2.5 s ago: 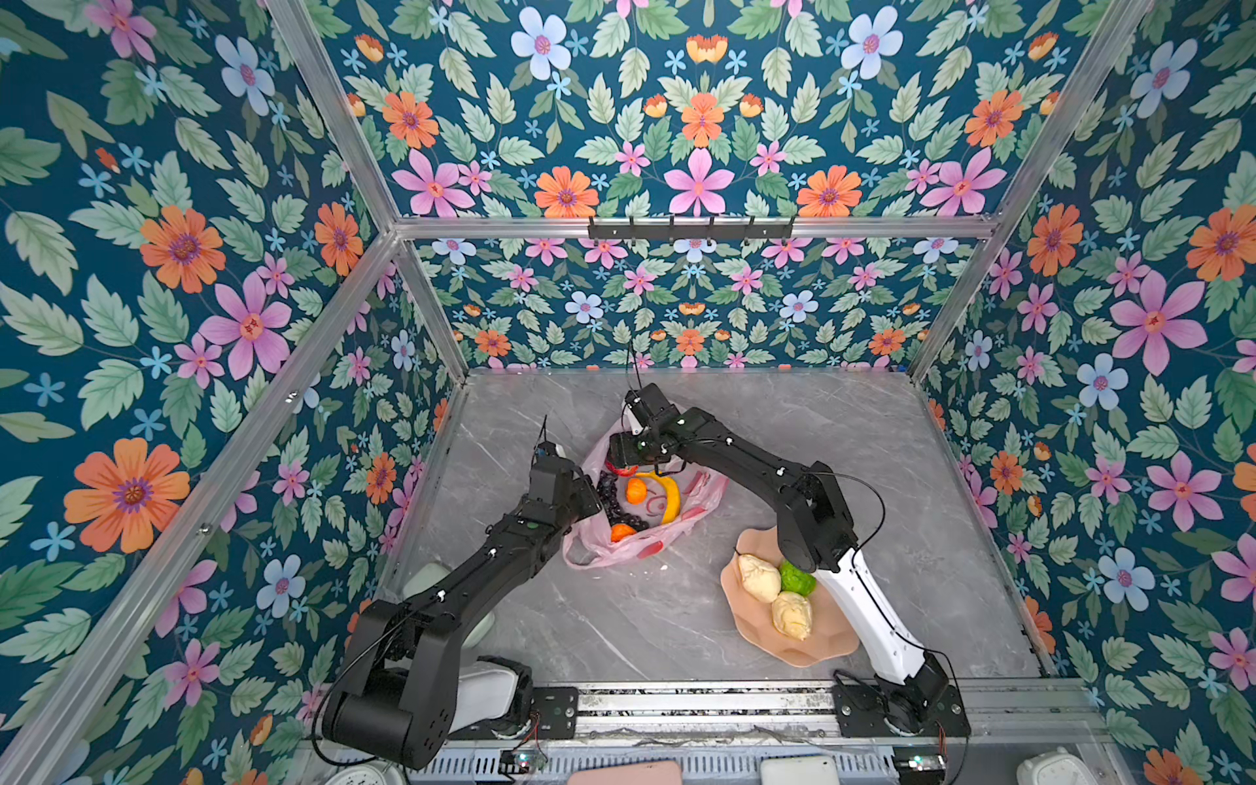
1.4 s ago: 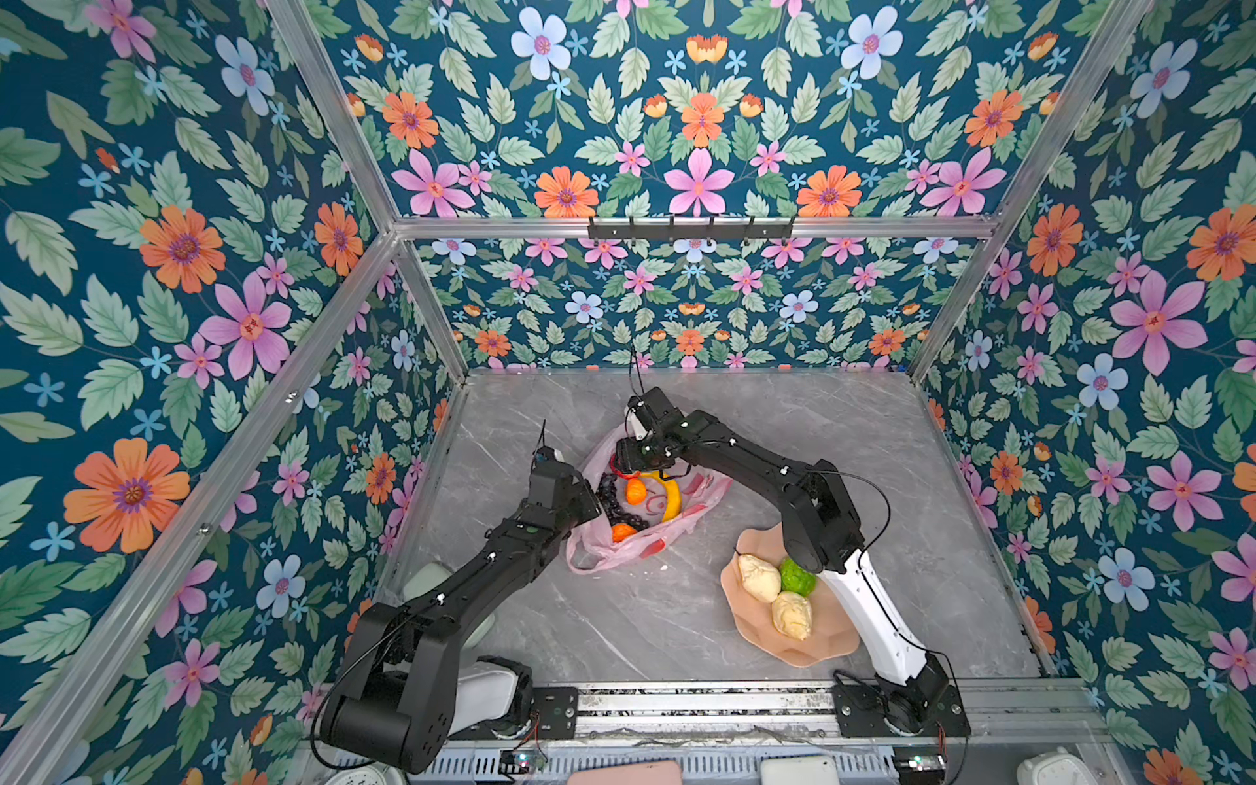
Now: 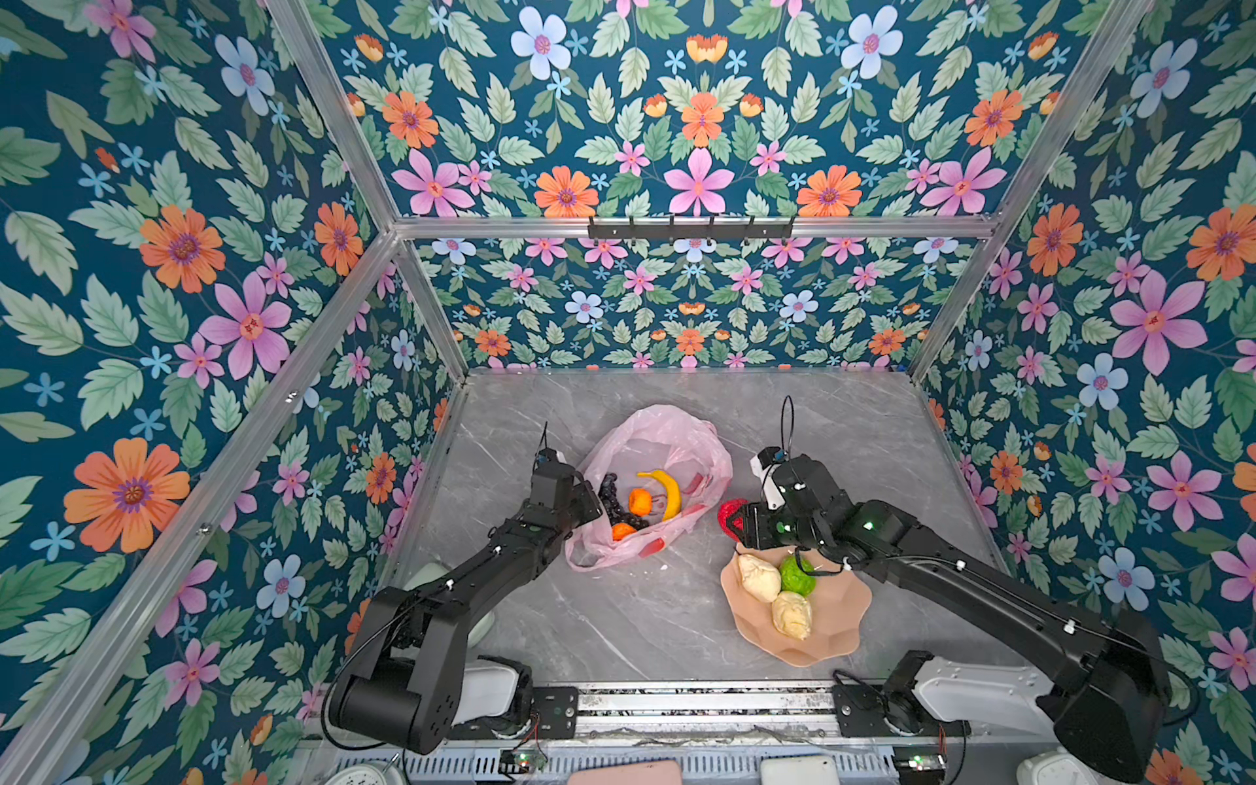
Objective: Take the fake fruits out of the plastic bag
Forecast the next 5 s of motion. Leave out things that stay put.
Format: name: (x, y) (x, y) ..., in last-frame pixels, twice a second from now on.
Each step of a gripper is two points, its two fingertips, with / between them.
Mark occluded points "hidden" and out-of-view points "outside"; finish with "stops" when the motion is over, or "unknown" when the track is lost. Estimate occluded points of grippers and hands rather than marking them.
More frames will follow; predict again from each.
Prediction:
red fake fruit: (736, 518) hidden hidden hidden hidden hidden hidden (826, 597) stops
robot's left gripper: (588, 495)/(589, 495) (591, 495)/(591, 495) (591, 496)/(592, 496) (591, 496)/(592, 496) (591, 496)/(592, 496) (590, 496)/(591, 496) (590, 496)/(591, 495) (590, 495)/(591, 494) (604, 486)/(604, 486) (634, 473)/(635, 473) (600, 498)/(601, 498)
robot's right gripper: (727, 523)/(753, 520) (783, 546)/(813, 549) (823, 552)/(852, 568) (831, 559)/(857, 580) (825, 560)/(852, 583) (817, 561)/(848, 589) (823, 557)/(857, 582) (813, 554)/(843, 568) (756, 517)/(789, 522) (679, 511)/(707, 508) (655, 538)/(680, 531)

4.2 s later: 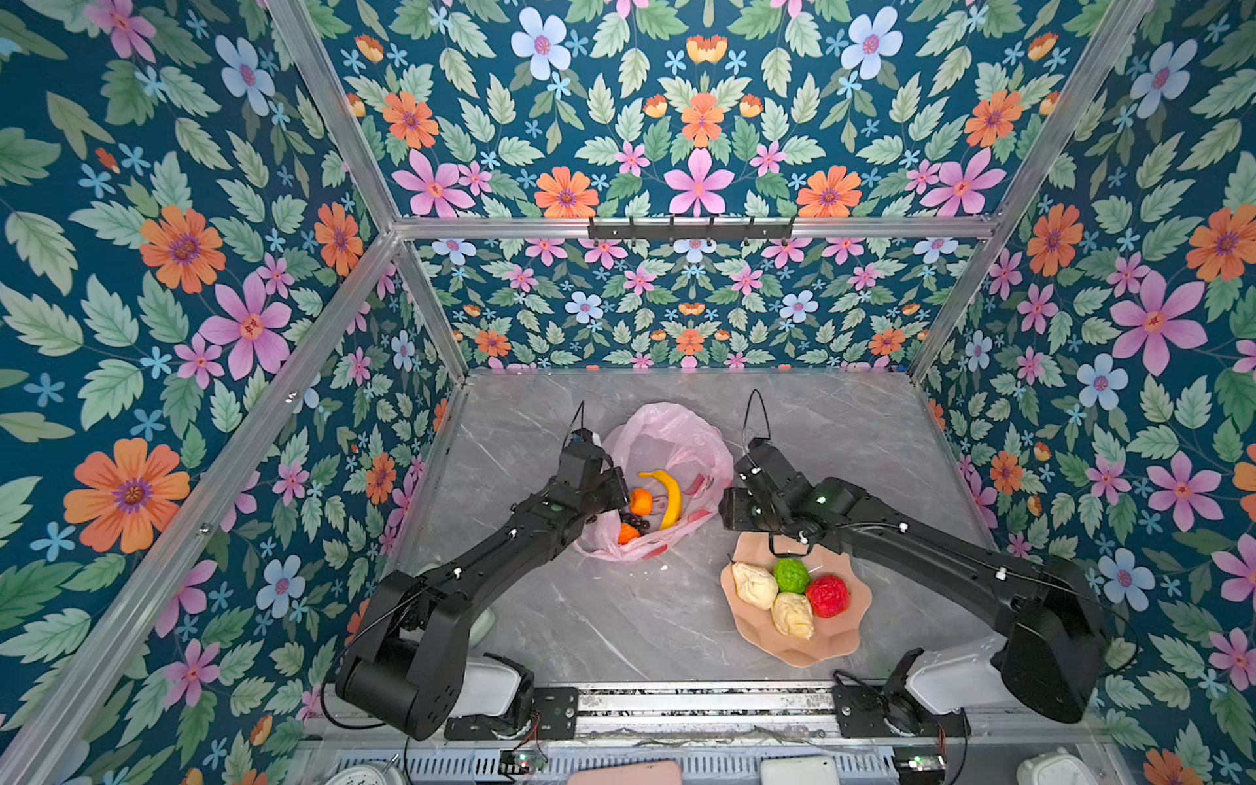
pink plastic bag: (657, 481) (671, 481) (669, 504) stops
larger fake orange: (626, 532) (644, 528) (644, 536) (644, 536) (644, 536) hidden hidden (653, 531) (689, 516) (745, 508) (792, 522)
robot's left gripper: (621, 482)/(621, 482) (625, 475)/(625, 475) (594, 517)/(594, 517) stops
robot's right gripper: (720, 509)/(752, 510) (665, 521)/(692, 517) (657, 544)/(682, 537) (643, 529)/(667, 523) (639, 534)/(663, 527) (630, 544)/(659, 534) (635, 540)/(656, 533) (642, 526)/(660, 521) (672, 507)/(689, 506) (741, 500)/(756, 506) (785, 513)/(799, 524)

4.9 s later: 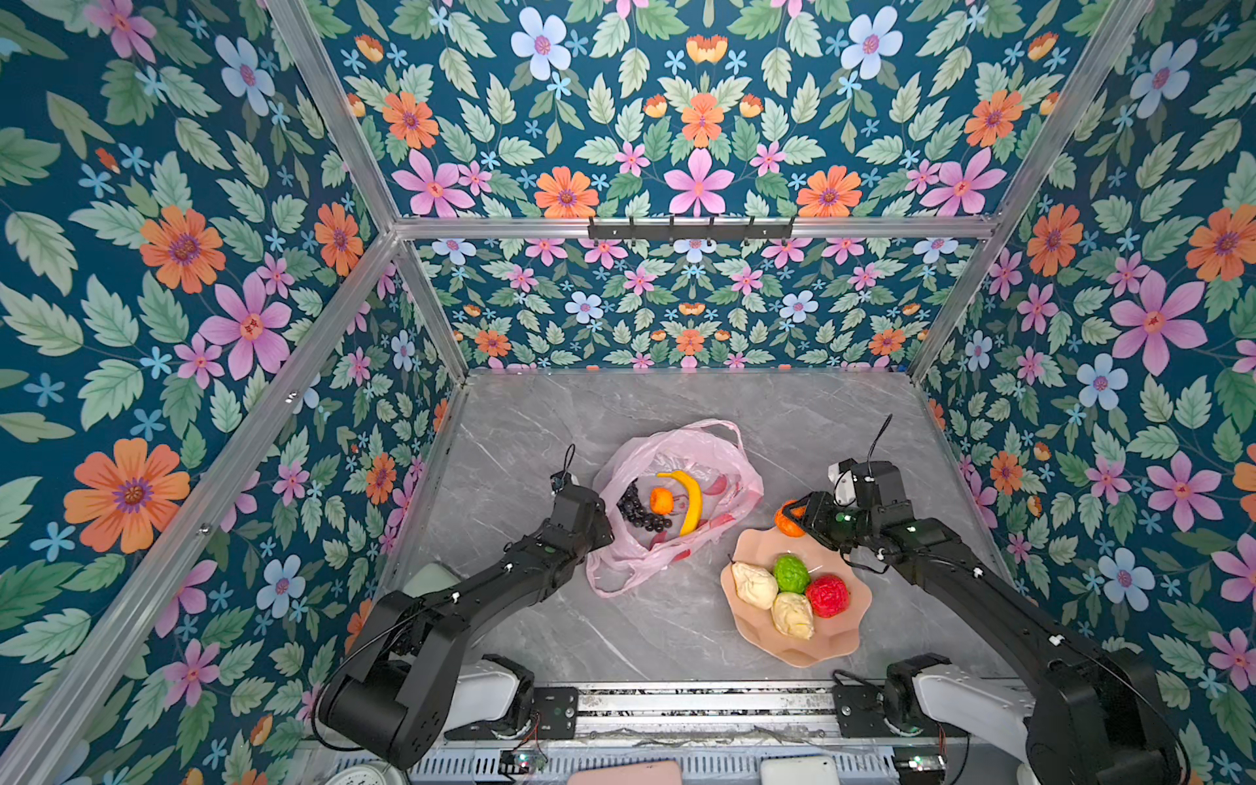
larger fake orange: (791, 520) (801, 536) (806, 546) stops
robot's right gripper: (784, 511)/(798, 522) (793, 528)/(807, 539) (797, 536)/(818, 552) (806, 538)/(831, 556) (817, 536)/(840, 552) (809, 549)/(827, 562) (807, 528)/(829, 540) (703, 502)/(726, 502) (656, 491)/(677, 490) stops

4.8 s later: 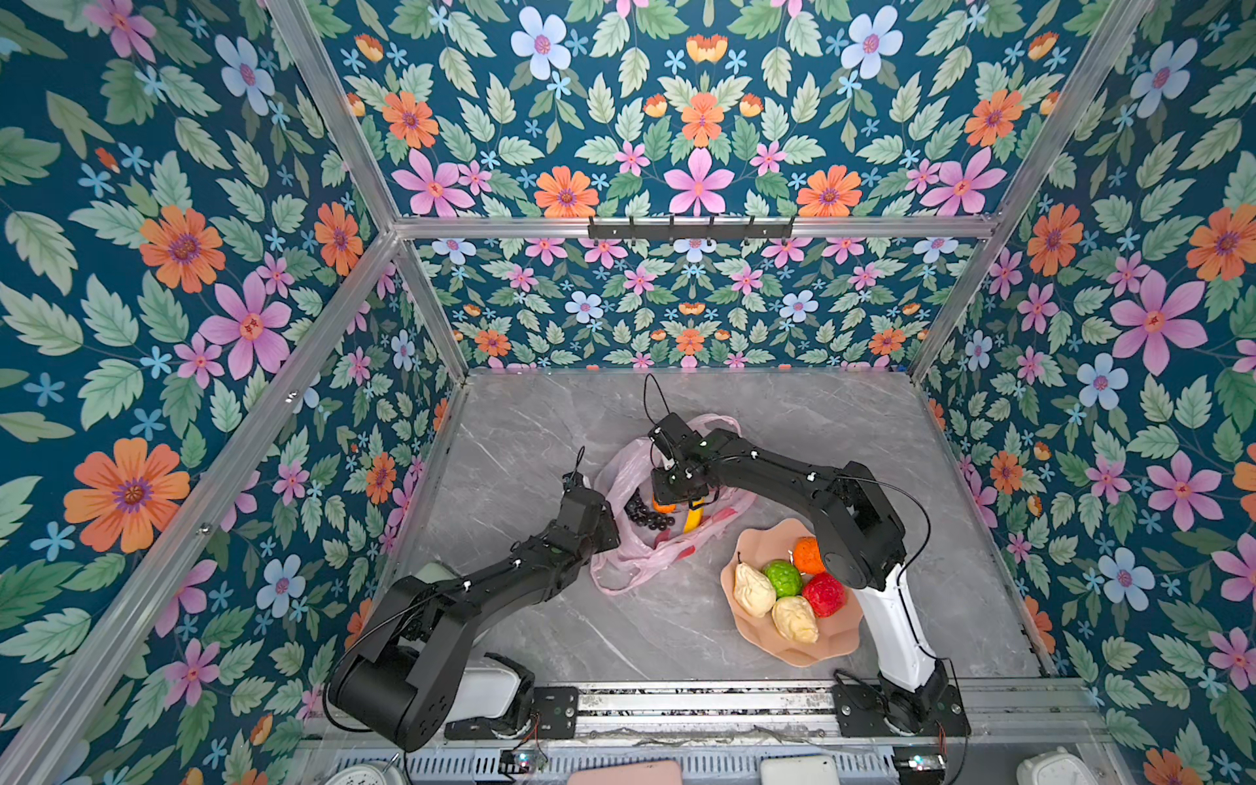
small fake orange: (663, 500) hidden hidden hidden hidden (807, 575) stops
robot's right gripper: (657, 496)/(674, 494) (662, 491)/(678, 489) (703, 513)/(720, 508) (778, 560)/(798, 554) (795, 578)/(814, 572) (795, 571)/(814, 564) (800, 569)/(818, 559) (797, 576)/(816, 564) (785, 580)/(811, 565) (773, 575)/(800, 561) (719, 523)/(745, 512)

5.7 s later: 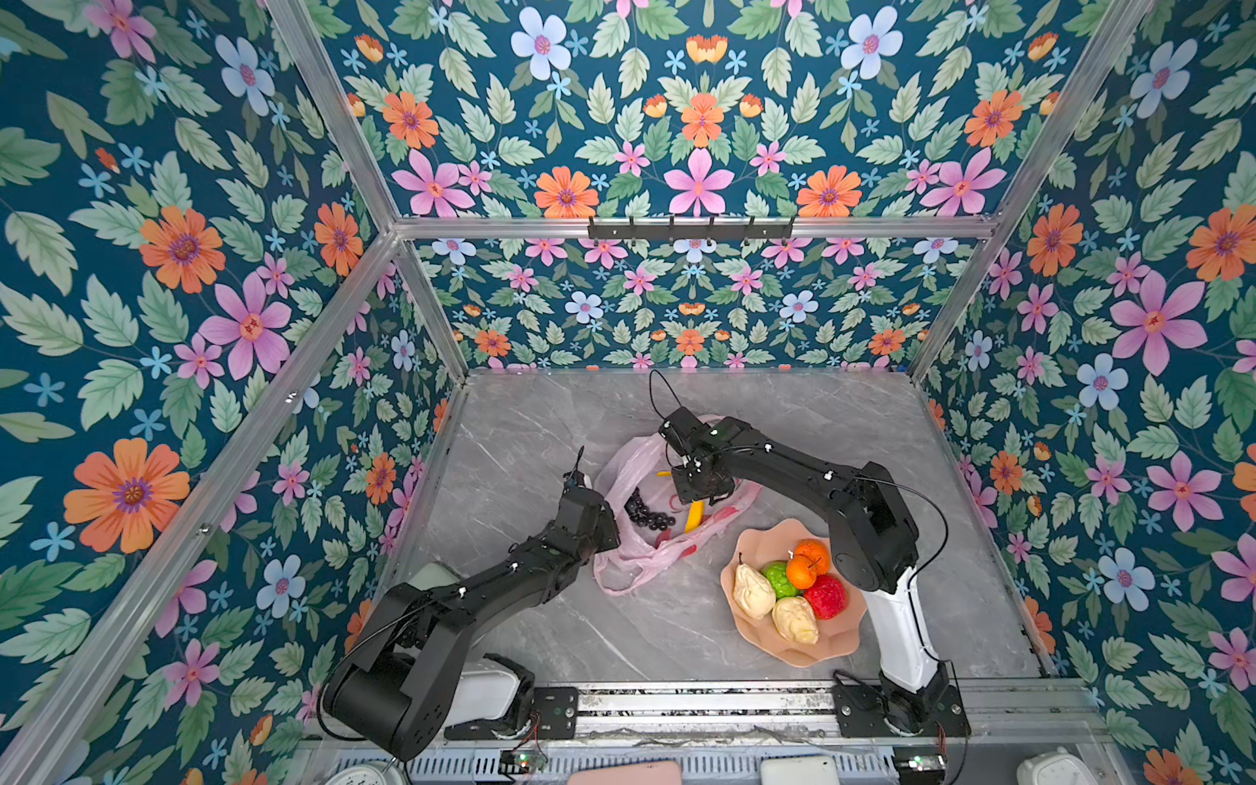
yellow fake banana: (689, 498) (689, 498) (691, 491) (690, 488) (689, 485) (695, 482) (724, 469) (774, 497) (828, 549) (844, 574) (845, 588)
robot's right gripper: (685, 494)/(707, 489) (687, 498)/(704, 493) (690, 490)/(701, 487) (692, 486)/(703, 483) (688, 487)/(699, 484) (689, 472)/(700, 469) (706, 439)/(718, 437) (773, 487)/(786, 487) (836, 546)/(851, 549) (852, 583)/(866, 589) (852, 597)/(866, 603)

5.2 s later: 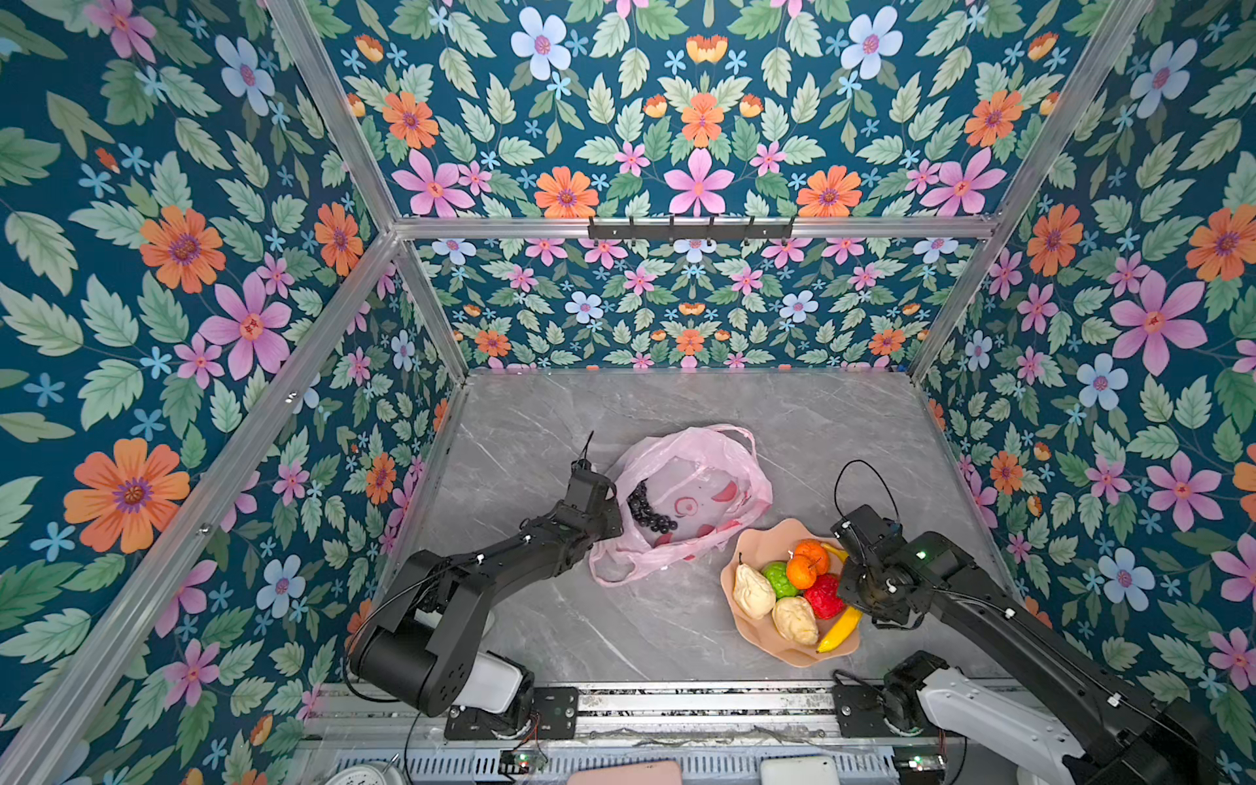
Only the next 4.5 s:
pink plastic bag: (681, 502) (681, 502) (681, 502) (681, 502) (682, 501) (680, 503) (672, 508) (663, 510) stops
robot's left gripper: (608, 515)/(608, 514) (608, 515)/(608, 515) (608, 515)/(608, 515) (609, 513)/(609, 513) (609, 513)/(609, 513) (596, 514)/(597, 514) (584, 513)/(585, 513) (569, 520)/(570, 520) (573, 497)/(573, 496) (577, 514)/(578, 514)
robot's right gripper: (849, 597)/(863, 603) (842, 595)/(863, 604) (842, 592)/(867, 602) (840, 589)/(864, 599) (842, 576)/(866, 587) (788, 510)/(811, 516) (687, 477)/(707, 478) (636, 487)/(659, 484) (607, 475)/(631, 468) (600, 482)/(633, 472)

